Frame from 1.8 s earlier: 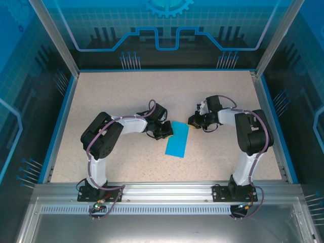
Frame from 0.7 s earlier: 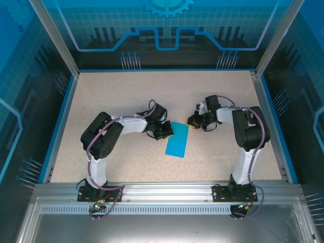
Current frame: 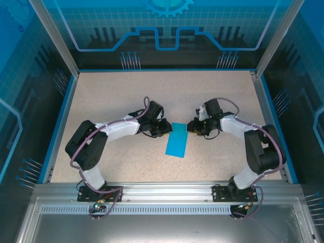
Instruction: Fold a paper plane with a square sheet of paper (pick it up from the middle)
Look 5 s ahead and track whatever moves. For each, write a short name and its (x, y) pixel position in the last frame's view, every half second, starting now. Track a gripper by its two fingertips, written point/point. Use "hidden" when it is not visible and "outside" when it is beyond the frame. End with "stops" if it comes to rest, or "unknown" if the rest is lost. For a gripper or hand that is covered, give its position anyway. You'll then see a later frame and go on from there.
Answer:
robot's left gripper: (169, 132)/(171, 131) (158, 139)/(161, 138) (156, 136)/(159, 134) (161, 138)/(165, 136) (162, 141)/(166, 139) (163, 140)/(167, 138) (164, 142)/(168, 139) stops
robot's right gripper: (187, 130)/(189, 131) (184, 141)/(186, 142) (180, 136)/(183, 137) (181, 145)/(184, 146) (181, 146)/(185, 148) (181, 146)/(184, 147) (181, 147)/(184, 148) (181, 147)/(184, 148) (181, 146)/(184, 148) (182, 146)/(185, 147) (181, 151)/(184, 152)

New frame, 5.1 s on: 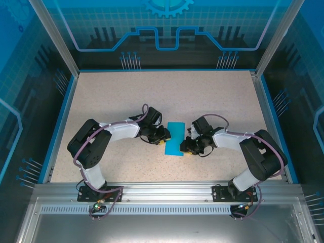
robot's left gripper: (165, 141)/(170, 139) (165, 142)/(169, 139) (165, 140)/(169, 137) (166, 137)/(170, 135) (165, 139)/(171, 135) (166, 138)/(172, 135) (163, 141)/(170, 137) (162, 150)/(169, 146) (164, 151)/(171, 147) (164, 151)/(170, 148) (166, 151)/(172, 148)
robot's right gripper: (181, 151)/(184, 152) (181, 150)/(184, 151) (180, 137)/(183, 138) stops

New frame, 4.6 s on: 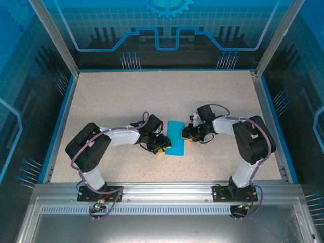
blue folded paper: (175, 139) (175, 139) (175, 139) (179, 139) (180, 139) (176, 133) (166, 121) (165, 127) (166, 133) stops
robot's left gripper: (164, 151)/(170, 148) (167, 151)/(173, 148) (168, 150)/(172, 147) (170, 142)/(174, 139) (175, 139)/(176, 138) (172, 131)/(173, 131) (162, 114)/(162, 114) (165, 129)/(165, 129) (164, 133)/(166, 132) (166, 131)/(167, 130) (166, 131)/(168, 131)
robot's right gripper: (182, 137)/(185, 139) (182, 137)/(185, 139) (181, 137)/(185, 139) (184, 138)/(188, 140) (183, 138)/(189, 141) (188, 132)/(197, 136) (190, 134)/(198, 137) (186, 135)/(195, 138) (175, 139)/(185, 137) (158, 150)/(168, 142) (159, 147)/(167, 141)

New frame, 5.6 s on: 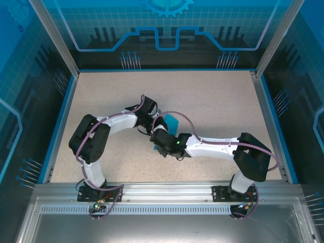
robot's left gripper: (166, 133)/(167, 132) (160, 132)/(164, 130) (154, 132)/(160, 129) (154, 137)/(159, 134) (158, 138)/(163, 136) (161, 142)/(166, 140) (164, 140)/(167, 138) (167, 136)/(170, 134) stops
robot's right gripper: (164, 145)/(166, 143) (167, 142)/(167, 142) (170, 140)/(170, 140) (171, 139)/(171, 139) (171, 135)/(171, 135) (172, 136)/(173, 136) stops

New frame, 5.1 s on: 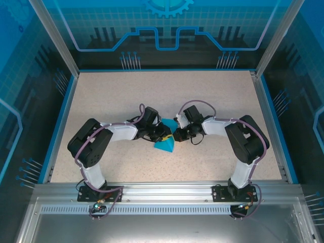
robot's right gripper: (174, 138)/(174, 138) (174, 138)/(174, 138) (174, 138)/(174, 138) (173, 134)/(176, 133) (170, 147)/(170, 147) (168, 148)/(168, 148) (170, 149)/(171, 149) (172, 150)/(172, 150) (171, 149)/(172, 149) (170, 150)/(171, 150) (174, 153)/(175, 153)

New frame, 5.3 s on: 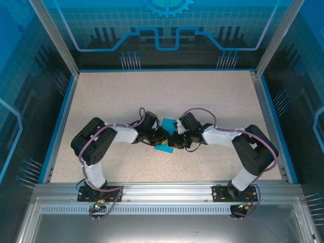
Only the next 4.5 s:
robot's left gripper: (168, 140)/(170, 139) (169, 140)/(171, 138) (170, 137)/(172, 136) (166, 137)/(168, 135) (163, 134)/(165, 132) (161, 132)/(163, 131) (158, 125)/(160, 124) (167, 133)/(168, 132) stops
robot's right gripper: (168, 145)/(169, 146) (169, 149)/(171, 149) (170, 149)/(170, 149) (171, 149)/(171, 149) (171, 149)/(171, 149) (171, 149)/(171, 149) (170, 149)/(170, 149) (170, 149)/(171, 149) (171, 149)/(172, 149) (163, 142)/(163, 142)

